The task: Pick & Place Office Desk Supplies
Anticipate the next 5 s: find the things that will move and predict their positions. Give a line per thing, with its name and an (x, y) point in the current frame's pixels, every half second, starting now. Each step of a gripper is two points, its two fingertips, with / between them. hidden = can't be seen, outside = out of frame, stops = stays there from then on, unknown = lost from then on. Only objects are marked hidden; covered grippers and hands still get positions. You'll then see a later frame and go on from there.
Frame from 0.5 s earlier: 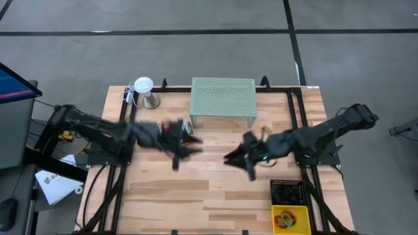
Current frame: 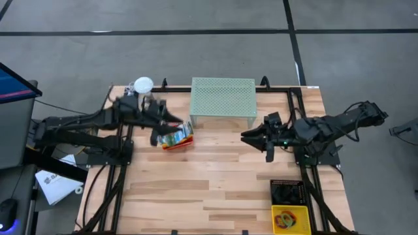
robot's left gripper: (184, 121)/(183, 128) (171, 135)/(171, 140) (170, 136)/(170, 142) (165, 139)/(164, 144) (166, 142)/(165, 146) (157, 113)/(157, 112) (138, 103)/(136, 101) stops
robot's right gripper: (241, 139)/(241, 135) (239, 137)/(239, 134) (239, 132)/(240, 129) (240, 131)/(241, 128) (238, 136)/(239, 133) (223, 141)/(222, 136) (244, 137)/(241, 132) (266, 143)/(264, 138) (264, 142)/(264, 138) (261, 146)/(261, 143) (261, 146)/(261, 143)

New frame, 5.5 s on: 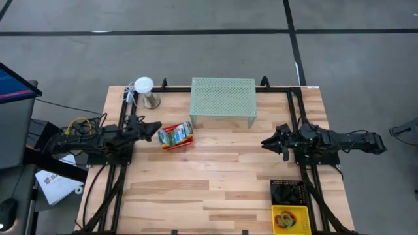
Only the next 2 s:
robot's left gripper: (162, 125)/(161, 123) (165, 139)/(164, 138) (166, 140)/(166, 139) stops

